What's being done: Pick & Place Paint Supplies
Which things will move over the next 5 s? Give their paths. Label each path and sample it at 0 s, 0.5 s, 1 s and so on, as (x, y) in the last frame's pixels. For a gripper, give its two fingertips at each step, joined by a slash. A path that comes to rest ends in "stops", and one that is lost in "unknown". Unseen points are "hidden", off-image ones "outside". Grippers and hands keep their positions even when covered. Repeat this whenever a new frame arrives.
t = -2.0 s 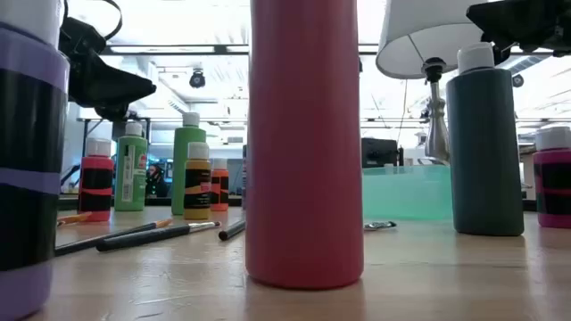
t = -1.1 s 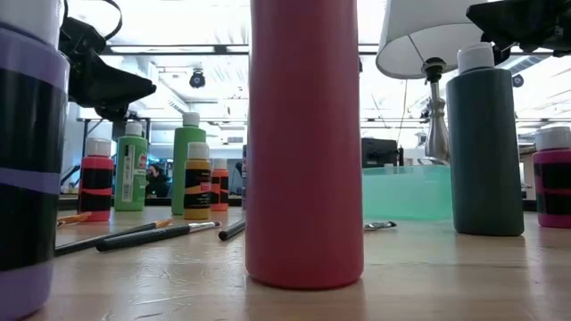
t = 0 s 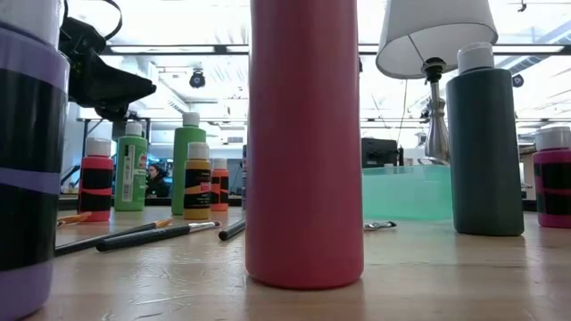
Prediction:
robot's right gripper: outside outside outside outside outside outside outside/(484, 2) (484, 10)/(470, 36) (492, 45)/(477, 67) (481, 70)/(470, 87) (473, 70)/(466, 86)

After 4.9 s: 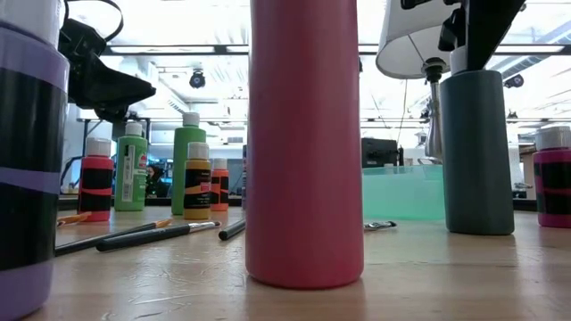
dark green paint bottle: (475, 145) (475, 145) (476, 145) (481, 144) (489, 136) (458, 120) (426, 104) (427, 124) (436, 148) (441, 157) (445, 164)
robot's right gripper: (473, 71)/(466, 86) (464, 71)/(458, 90) (465, 74)/(461, 87) (471, 72)/(466, 84) (470, 60)/(466, 72) (430, 6)/(429, 22) (413, 48)/(416, 55) (423, 79)/(428, 82) (429, 115)/(435, 117) (439, 127)/(445, 128) (436, 129)/(443, 130)

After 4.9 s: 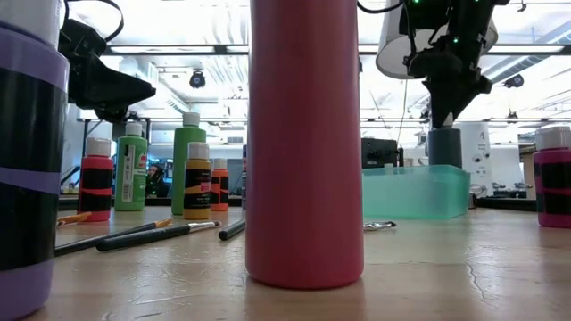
robot's right gripper: (436, 129)/(443, 130) (434, 126)/(444, 128) (418, 95)/(429, 99) (414, 50)/(422, 58) (429, 28)/(433, 36) (427, 27)/(429, 30) (464, 11)/(465, 13) (479, 20)/(480, 22) (488, 13)/(489, 15) (503, 7)/(504, 9) outside/(506, 1)

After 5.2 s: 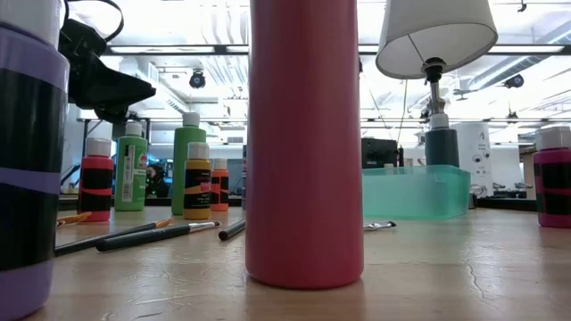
robot's right gripper: outside outside outside (553, 22)/(556, 43) (561, 33)/(562, 55) outside (554, 40)/(561, 58) (551, 44)/(558, 63) (566, 37)/outside (545, 75)/(559, 88) (545, 119)/(560, 127)

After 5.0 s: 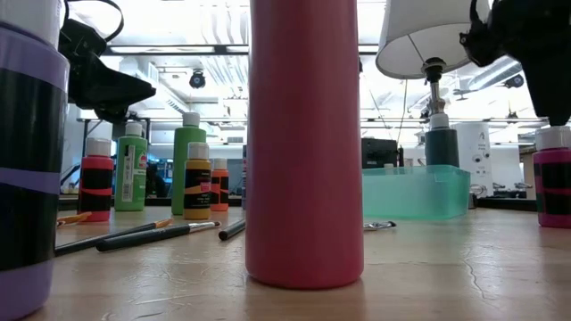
robot's right gripper: (545, 119)/(560, 127) (535, 131)/(548, 138) (546, 144)/(559, 149) (548, 144)/(556, 148) (548, 142)/(559, 148) (546, 141)/(560, 149) (535, 143)/(547, 149) (493, 131)/(505, 139) (419, 59)/(427, 76) outside outside

